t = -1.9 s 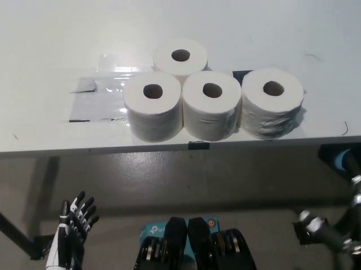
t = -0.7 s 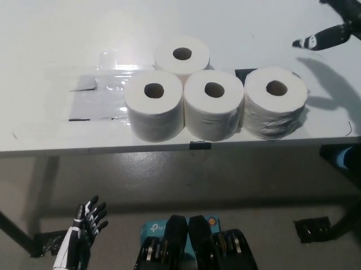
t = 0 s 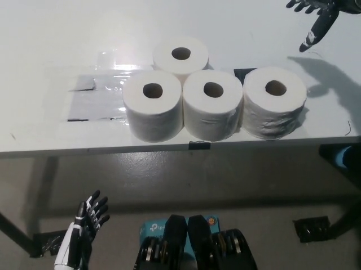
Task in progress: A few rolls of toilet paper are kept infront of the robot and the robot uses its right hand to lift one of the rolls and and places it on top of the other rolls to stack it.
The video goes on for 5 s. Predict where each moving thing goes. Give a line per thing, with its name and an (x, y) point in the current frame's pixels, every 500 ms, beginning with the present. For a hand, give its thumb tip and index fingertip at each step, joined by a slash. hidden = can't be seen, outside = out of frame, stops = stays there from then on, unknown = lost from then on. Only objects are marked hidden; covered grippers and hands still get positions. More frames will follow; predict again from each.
wrinkled white toilet paper roll: (273, 103) (273, 103) (273, 103) (273, 103) (273, 103) (273, 103) (274, 105) (272, 105) (275, 97) (290, 67) (305, 21)
left robot hand: (83, 203)/(98, 191) (82, 201)/(98, 188) (82, 200)/(98, 188) (82, 200)/(98, 187) (82, 200)/(98, 187) (81, 200)/(97, 186) (81, 200)/(97, 186) (79, 199)/(95, 186) (75, 200)/(91, 186) (71, 201)/(88, 186) (69, 201)/(86, 187)
right robot hand: (301, 50)/(287, 6) (289, 62)/(271, 20) (282, 75)/(264, 34) (281, 83)/(260, 47) (285, 83)/(262, 53) (281, 90)/(261, 62) (274, 97)/(253, 73) (272, 98)/(254, 77) (273, 90)/(261, 67) (293, 61)/(285, 35) (314, 15)/(307, 0)

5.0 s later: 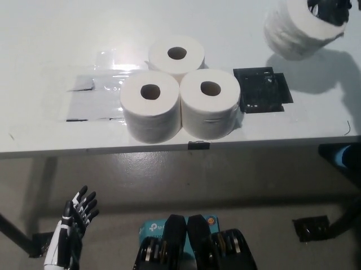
wrinkled white toilet paper roll: (305, 21) (272, 0) (218, 13) (199, 36) (191, 51) (203, 57) (196, 42) (197, 43) (200, 54) (196, 49) (180, 40)
left robot hand: (69, 201)/(86, 187) (68, 202)/(85, 188) (68, 203)/(85, 188) (70, 203)/(87, 188) (71, 202)/(87, 186) (72, 201)/(88, 186) (73, 201)/(88, 185) (75, 200)/(90, 184) (76, 196)/(92, 180) (78, 194)/(94, 178) (81, 191)/(96, 175)
right robot hand: (314, 15)/(307, 0) outside (228, 0)/(217, 0) (205, 28)/(193, 5) (194, 45)/(181, 11) (201, 47)/(183, 8) (195, 29)/(177, 1) (193, 32)/(177, 0) (199, 44)/(184, 0) (192, 41)/(176, 0) (177, 16)/(163, 0)

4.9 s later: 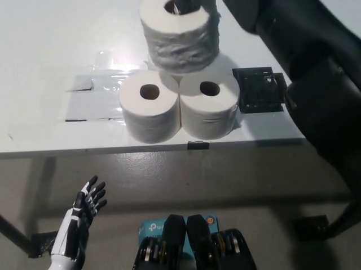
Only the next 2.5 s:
wrinkled white toilet paper roll: (180, 30) (183, 80) (184, 69) (182, 77) (182, 80) (183, 80)
left robot hand: (81, 192)/(95, 177) (82, 186)/(96, 169) (83, 184)/(97, 167) (83, 187)/(97, 171) (84, 190)/(97, 175) (85, 190)/(98, 177)
right robot hand: (175, 14)/(161, 0) (186, 25)/(172, 0) (196, 39)/(180, 8) outside outside (261, 130)/(265, 58)

